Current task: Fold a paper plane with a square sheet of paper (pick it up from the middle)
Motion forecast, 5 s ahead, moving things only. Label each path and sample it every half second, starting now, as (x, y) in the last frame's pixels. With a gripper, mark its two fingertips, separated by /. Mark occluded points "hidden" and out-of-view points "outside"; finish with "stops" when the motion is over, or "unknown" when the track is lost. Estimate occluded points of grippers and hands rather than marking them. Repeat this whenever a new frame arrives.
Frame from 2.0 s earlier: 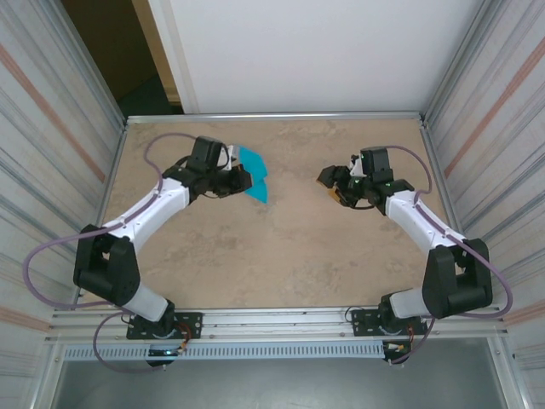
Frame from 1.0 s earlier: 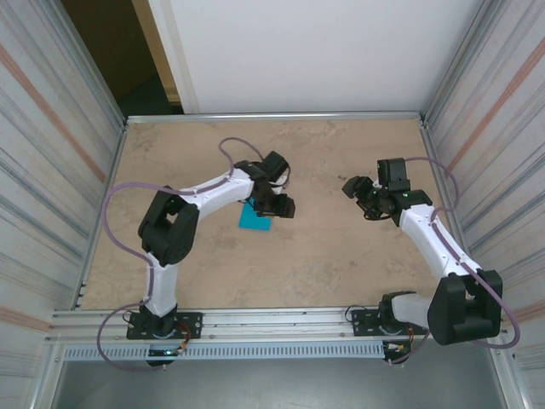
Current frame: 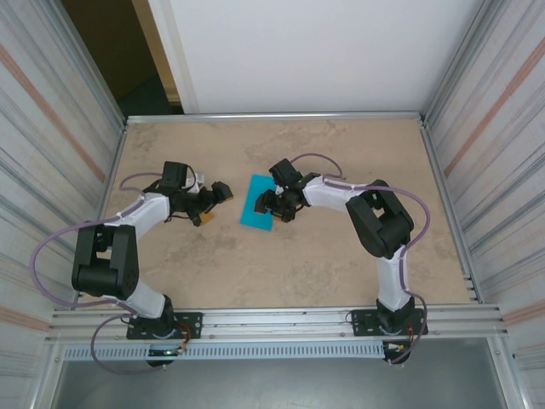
blue paper sheet: (260, 203) (277, 206) (282, 210) stops
robot's left gripper: (215, 214)/(232, 198) (223, 214)/(239, 199) (250, 226)/(264, 216) (261, 227)/(269, 221) (268, 225)/(273, 220) (271, 219)/(275, 215) (275, 214)/(275, 214) stops
robot's right gripper: (259, 211)/(273, 216) (277, 216)/(290, 220) (282, 210)/(292, 213) (288, 214)/(296, 218) (288, 214)/(296, 218) (287, 214)/(295, 218) (287, 212)/(298, 217) (282, 217)/(299, 214) (273, 232)/(287, 222) (278, 225)/(286, 220) (277, 225)/(284, 220)

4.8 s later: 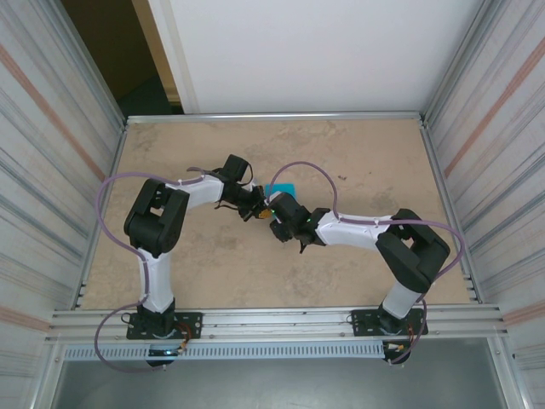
blue paper sheet: (281, 209) (279, 210) (277, 214) (275, 220) stops
robot's left gripper: (273, 213)/(274, 213) (270, 215)/(273, 211) (253, 196)/(258, 189) (270, 204)/(274, 201) (269, 210)/(271, 208) (269, 210)/(271, 208) (269, 210)/(271, 208) (266, 207)/(269, 205) (256, 212)/(259, 209) (268, 223)/(269, 222) (272, 230)/(273, 229)
robot's right gripper: (277, 225)/(285, 220) (278, 224)/(280, 222) (275, 231)/(275, 231) (270, 238)/(270, 238) (277, 232)/(277, 232) stops

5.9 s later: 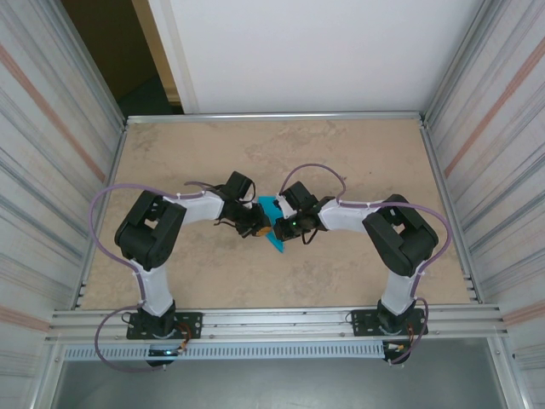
robot's right gripper: (277, 234)/(278, 233) (277, 233)/(277, 233) (277, 233)/(277, 233) (277, 233)/(278, 233) (279, 222)/(286, 222) (272, 238)/(273, 238) (271, 239)/(272, 239) (272, 240)/(272, 240) (275, 244)/(275, 244) (288, 252)/(289, 252) (273, 234)/(274, 233)

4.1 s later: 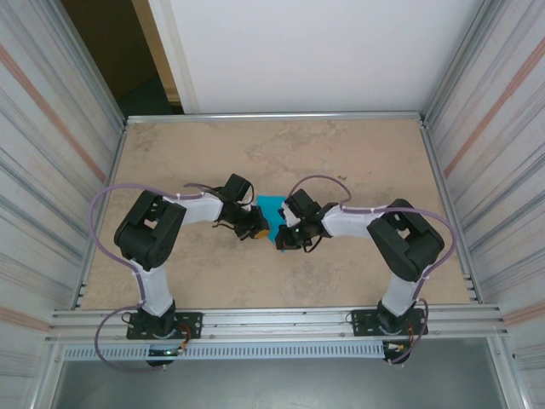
robot's left gripper: (268, 234)/(269, 233) (268, 234)/(269, 233) (268, 234)/(270, 233) (269, 231)/(271, 230) (268, 224)/(270, 223) (262, 214)/(264, 213) (255, 201)/(257, 200) (273, 223)/(273, 223) (271, 227)/(271, 227) stops
robot's right gripper: (277, 247)/(278, 247) (286, 246)/(287, 246) (274, 235)/(274, 235) (275, 241)/(276, 241) (276, 241)/(276, 241) (278, 240)/(278, 240) (281, 236)/(281, 236) (281, 237)/(281, 237) (280, 236)/(282, 235) (279, 238)/(279, 238) (282, 234)/(282, 234)

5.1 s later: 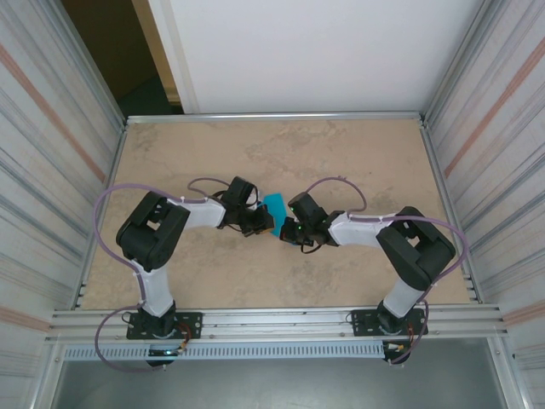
robot's left gripper: (274, 228)/(274, 228) (267, 225)/(270, 223) (259, 218)/(262, 216) (252, 228)/(259, 222) (260, 232)/(265, 228) (263, 232)/(267, 228) (267, 226)/(271, 223) (269, 221)/(271, 218) stops
robot's right gripper: (283, 235)/(283, 235) (282, 238)/(282, 238) (278, 236)/(283, 238) (279, 222)/(285, 224) (282, 226)/(285, 227) (283, 227)/(285, 228) (283, 227)/(285, 228) (283, 227)/(286, 228) (284, 224)/(293, 225) (277, 233)/(285, 230) (279, 236)/(286, 233)

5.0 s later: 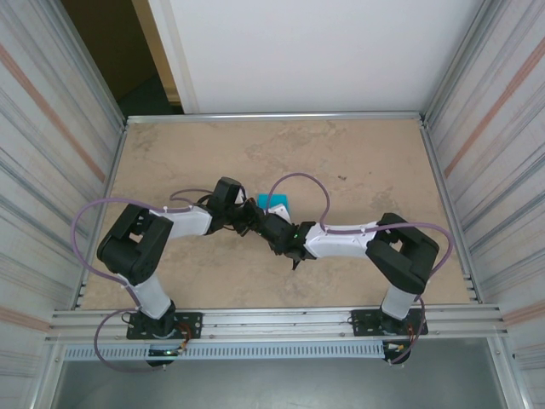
robot's left gripper: (268, 220)/(268, 220) (267, 220)/(268, 220) (266, 221)/(268, 219) (245, 202)/(250, 196) (254, 218)/(260, 212) (264, 223)/(271, 217) stops

